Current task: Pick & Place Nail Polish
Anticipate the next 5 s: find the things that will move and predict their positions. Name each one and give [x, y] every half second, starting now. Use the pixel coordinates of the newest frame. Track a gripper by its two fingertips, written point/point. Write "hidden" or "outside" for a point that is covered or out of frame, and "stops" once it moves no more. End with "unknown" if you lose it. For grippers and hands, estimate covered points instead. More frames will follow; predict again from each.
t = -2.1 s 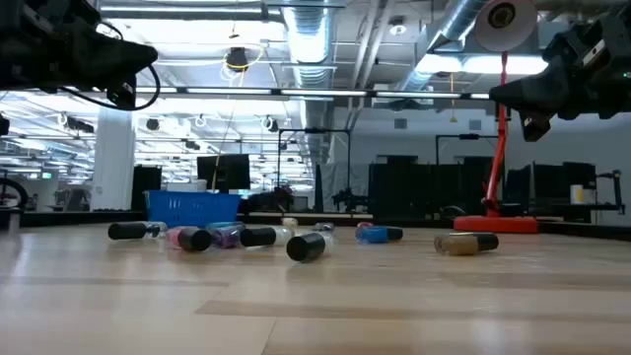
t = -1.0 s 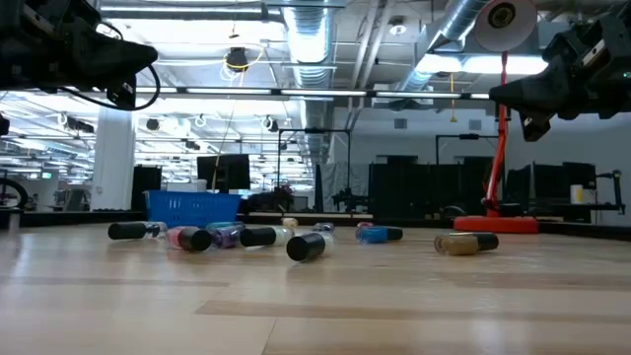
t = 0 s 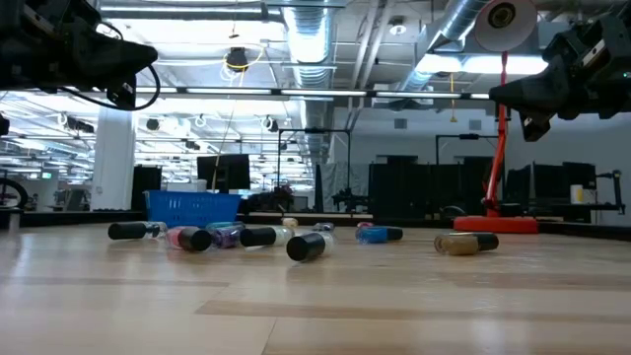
robot's left gripper: [156, 56]/[155, 55] [156, 56]/[156, 55] [156, 56]/[155, 55] [158, 46]/[158, 46] [152, 34]/[151, 32] outside outside outside outside outside outside

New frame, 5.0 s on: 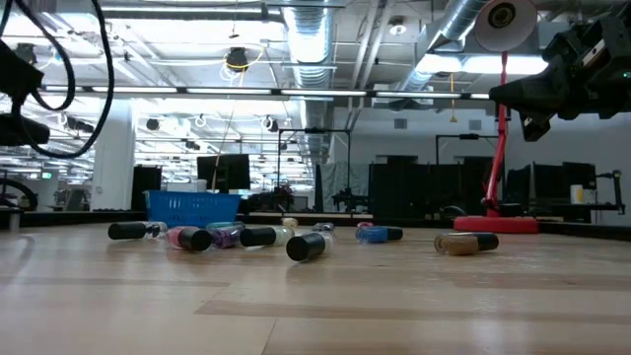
pale nail polish bottle with black cap: hidden hidden hidden hidden hidden hidden [69, 166] [210, 139] [219, 165] hidden hidden
robot's left gripper: outside outside outside outside outside outside [113, 162]/[100, 160] [244, 127]/[249, 127] [228, 159]/[234, 159] [213, 206]/[218, 208] [212, 211]/[218, 213]

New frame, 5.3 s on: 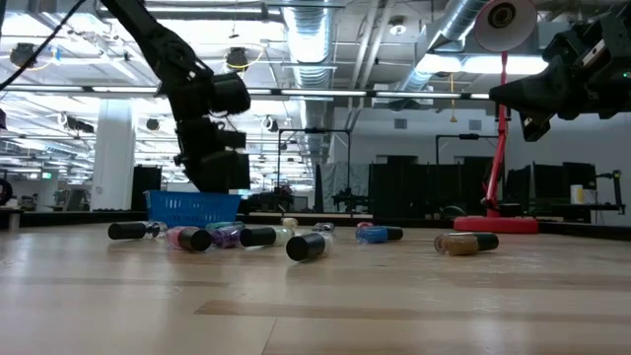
clear nail polish bottle with black cap: [137, 231] [137, 231] [137, 231] [137, 231] [137, 231] [138, 231] [160, 202] [195, 155] [209, 113] [214, 177] hidden
robot's left gripper: [213, 201]/[222, 204] [218, 101]/[231, 85] [181, 130]/[203, 111] [134, 196]/[160, 186] [117, 226]/[144, 223] [108, 240]/[129, 239] [115, 240]/[121, 240] [189, 159]/[196, 156] [210, 125]/[215, 123] [205, 188]/[210, 187] [197, 211]/[202, 212]

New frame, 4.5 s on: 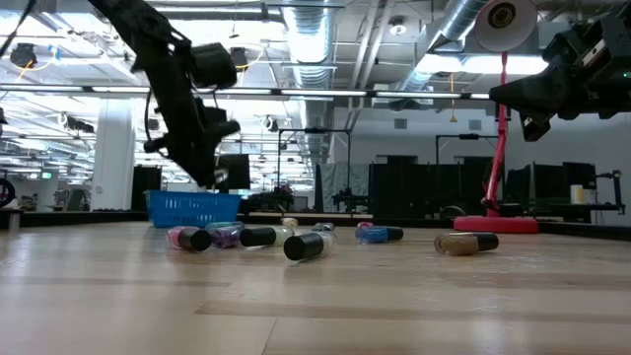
robot's left gripper: [205, 188]/[210, 187] [197, 211]/[202, 212] [194, 208]/[205, 209] [241, 148]/[255, 144] [286, 140]/[300, 137] [283, 196]/[299, 194] [278, 210]/[296, 210] [280, 211]/[298, 209] [290, 198]/[306, 194] [280, 175]/[285, 176] [289, 190]/[287, 192]

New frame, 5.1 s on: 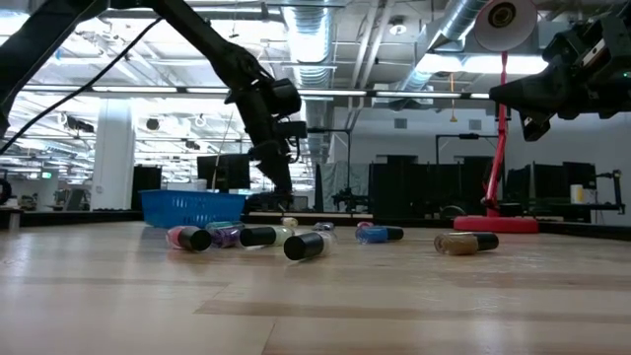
cream nail polish bottle: [289, 223] [291, 223] [292, 223] [295, 223] [296, 223] [299, 188] [252, 145] hidden hidden hidden hidden
robot's left gripper: [290, 192]/[287, 194] [290, 209]/[285, 212] [293, 223]/[286, 226] [292, 225]/[287, 226] [291, 225]/[290, 226] [295, 199]/[294, 199] [251, 138]/[252, 137] [186, 176]/[189, 175] [173, 210]/[176, 210] [171, 218]/[178, 217] [211, 173]/[228, 164]

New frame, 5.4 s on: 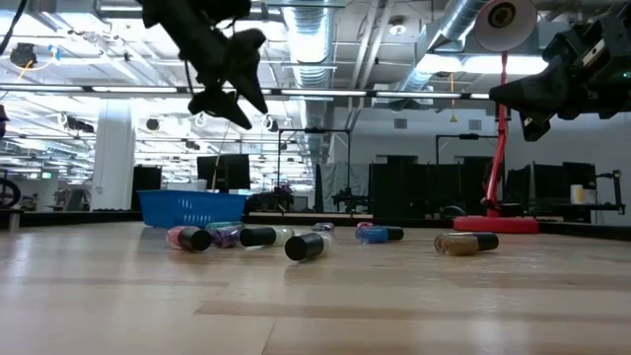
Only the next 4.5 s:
teal nail polish bottle: [226, 230] [226, 230] [226, 230] [222, 220] [219, 211] [225, 182] [212, 148] [181, 177] hidden hidden
robot's left gripper: [251, 128]/[266, 113] [234, 154]/[255, 143] [220, 211]/[244, 208] [211, 239]/[235, 240] [217, 242]/[222, 243] [244, 189]/[249, 187] [222, 140]/[226, 140] [187, 185]/[191, 186] [183, 198]/[188, 198] [181, 206]/[186, 207]

